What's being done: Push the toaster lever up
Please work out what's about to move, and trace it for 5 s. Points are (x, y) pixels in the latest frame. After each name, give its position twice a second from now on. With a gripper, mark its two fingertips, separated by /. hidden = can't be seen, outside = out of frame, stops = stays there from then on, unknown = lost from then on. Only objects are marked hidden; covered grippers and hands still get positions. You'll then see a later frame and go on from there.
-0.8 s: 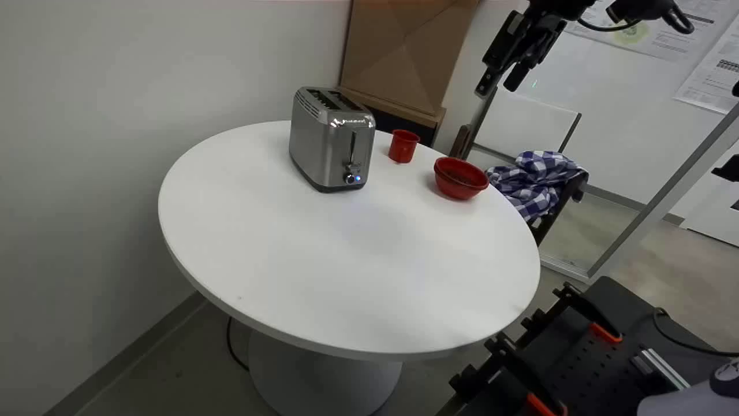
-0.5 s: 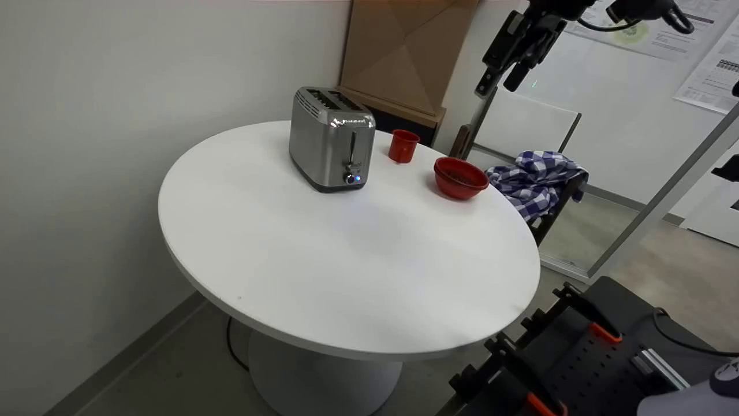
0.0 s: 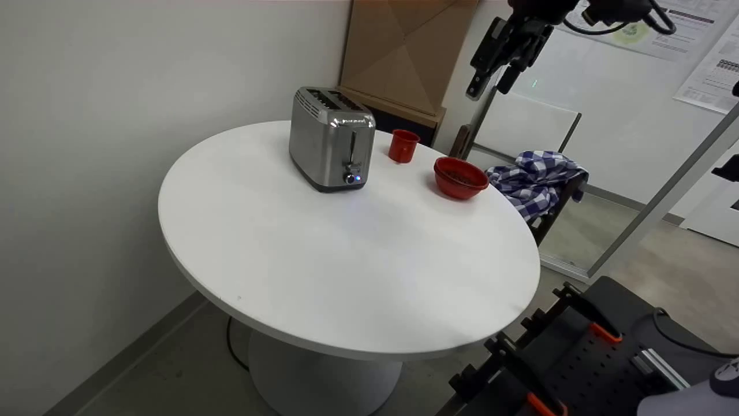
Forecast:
toaster lever: (353, 166) (353, 166) (353, 166) (353, 166) (353, 166) (353, 166) (353, 166) (353, 166) (355, 159) (357, 146) (358, 142)
gripper: (499, 91)/(471, 98) (467, 133)/(443, 147) (433, 160)/(409, 174) (416, 179)/(391, 190) (402, 182)/(376, 192) (394, 178)/(369, 188) (391, 178)/(365, 188) (390, 175)/(363, 185) (387, 174)/(360, 183) (388, 174)/(360, 183) (377, 187)/(350, 195)

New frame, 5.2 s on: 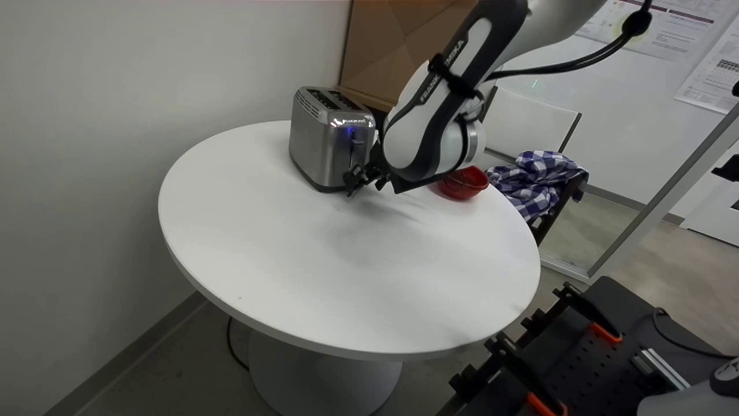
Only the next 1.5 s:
gripper: (376, 187)/(349, 194) (392, 184)/(366, 189) (415, 156)/(389, 161) (440, 124)/(413, 129)

